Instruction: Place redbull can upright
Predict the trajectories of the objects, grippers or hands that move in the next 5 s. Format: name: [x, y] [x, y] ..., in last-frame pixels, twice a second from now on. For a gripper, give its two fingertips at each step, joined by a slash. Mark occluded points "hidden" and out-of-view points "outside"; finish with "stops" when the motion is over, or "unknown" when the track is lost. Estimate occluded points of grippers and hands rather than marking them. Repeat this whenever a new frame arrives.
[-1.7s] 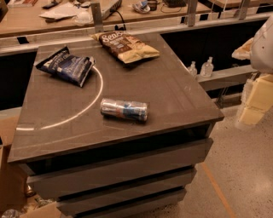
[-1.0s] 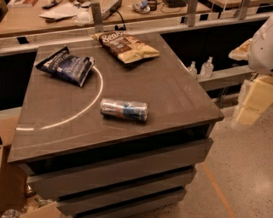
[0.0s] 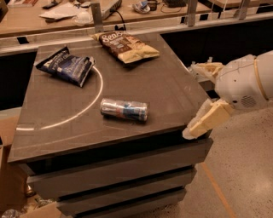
robot gripper with yellow fingers: [186, 135]/[192, 67] [163, 134]/[173, 75] [153, 132]/[164, 77] [148, 127]/[158, 73] [136, 117]/[146, 67] [128, 119]/[135, 71] [120, 122]/[124, 75] [115, 124]/[120, 80] [112, 124]/[117, 81] [109, 125]/[115, 82] [107, 131]/[113, 87]

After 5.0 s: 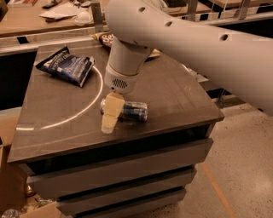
silver and blue Red Bull can: [124, 110] [124, 111] [124, 112] [118, 99] [112, 86] [111, 76] [119, 75] [125, 76] [127, 78] [128, 80] [129, 82]
robot gripper with yellow fingers: [107, 131]/[113, 87] [106, 126]/[111, 96] [106, 121]/[108, 104] [98, 105]/[102, 89] [93, 87]/[99, 71] [96, 75]/[103, 57] [106, 72]/[114, 54] [112, 73]/[122, 56] [115, 74]/[126, 58] [117, 76]/[128, 60] [118, 78]/[130, 62]

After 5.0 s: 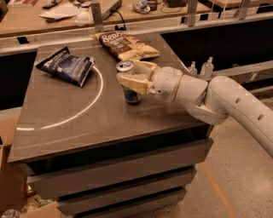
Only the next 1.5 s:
robot gripper with yellow fingers: [118, 78]/[130, 62] [120, 90]/[140, 60] [121, 101]/[151, 58] [127, 105]/[157, 61]

